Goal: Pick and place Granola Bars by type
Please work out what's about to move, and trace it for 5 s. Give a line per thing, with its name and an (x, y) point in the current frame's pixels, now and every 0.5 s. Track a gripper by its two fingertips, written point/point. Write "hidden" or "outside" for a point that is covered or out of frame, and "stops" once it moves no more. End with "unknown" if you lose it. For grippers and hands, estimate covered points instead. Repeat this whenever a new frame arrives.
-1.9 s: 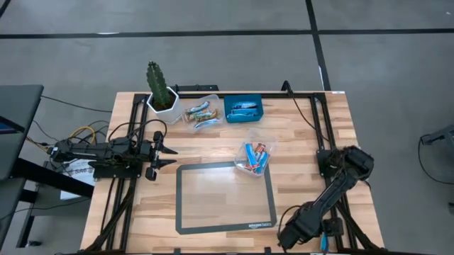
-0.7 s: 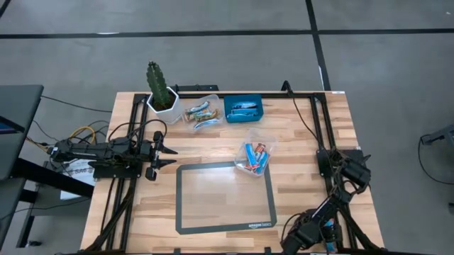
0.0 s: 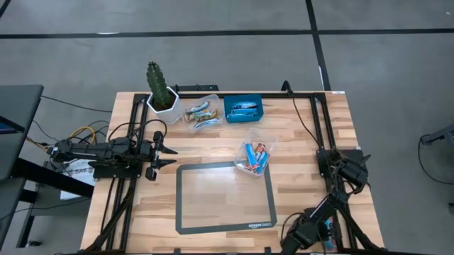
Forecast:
robot's right gripper: (325, 235)/(326, 235) (293, 218)/(293, 218) (279, 204)/(279, 204) (271, 204)/(271, 204) (267, 205)/(271, 204) (267, 203)/(274, 200) (261, 209)/(271, 203) (262, 209)/(267, 206) (262, 206)/(264, 205) (250, 181)/(252, 180) (256, 147)/(258, 146)

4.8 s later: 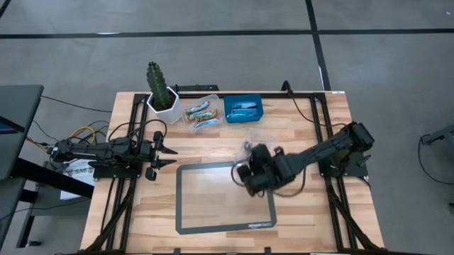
robot's right gripper: (251, 157)/(253, 156) (259, 146)/(261, 145) (256, 154)/(258, 153) (254, 154)/(259, 152) (246, 155)/(252, 148) (260, 173)/(260, 166) (273, 171)/(272, 164) (280, 173)/(278, 166) (283, 163)/(282, 156) (282, 156)/(281, 150) (281, 154)/(281, 148)

